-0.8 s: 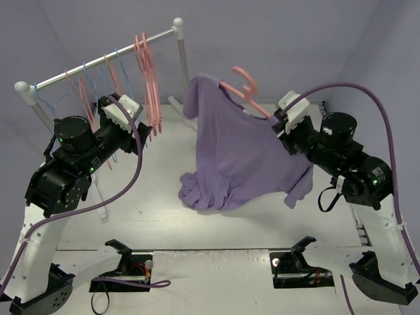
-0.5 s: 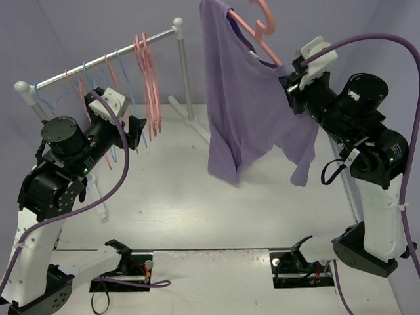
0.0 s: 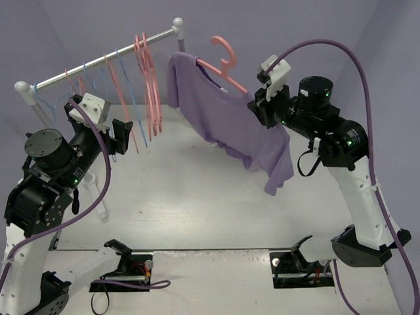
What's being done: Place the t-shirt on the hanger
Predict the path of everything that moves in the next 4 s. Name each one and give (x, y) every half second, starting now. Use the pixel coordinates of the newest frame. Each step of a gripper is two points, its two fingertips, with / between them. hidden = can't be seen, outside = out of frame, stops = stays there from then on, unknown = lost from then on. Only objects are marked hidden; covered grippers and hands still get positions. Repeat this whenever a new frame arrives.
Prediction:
purple t-shirt: (232, 123) (213, 123) (205, 113) (196, 108) (193, 110) (192, 115) (194, 121) stops
pink plastic hanger: (224, 79) (201, 79) (184, 62) (169, 57) (163, 64) stops
bunch of pink hangers: (150, 85) (150, 85) (150, 85) (152, 83) stops
robot's left gripper: (111, 112)/(132, 121) (116, 121)/(135, 127) (116, 132)/(135, 137) (118, 136)/(137, 141) (120, 140)/(138, 146) (114, 141)/(135, 147) (102, 154)/(124, 159) (96, 166)/(118, 170) (97, 168)/(118, 171)
robot's right gripper: (248, 103)/(249, 102) (223, 99)/(224, 98) (204, 81)/(205, 80) (186, 80)/(186, 79) (179, 83)/(180, 82) (187, 85)/(208, 70) (273, 115)/(306, 106) (287, 139)/(317, 140) (279, 136)/(309, 137)

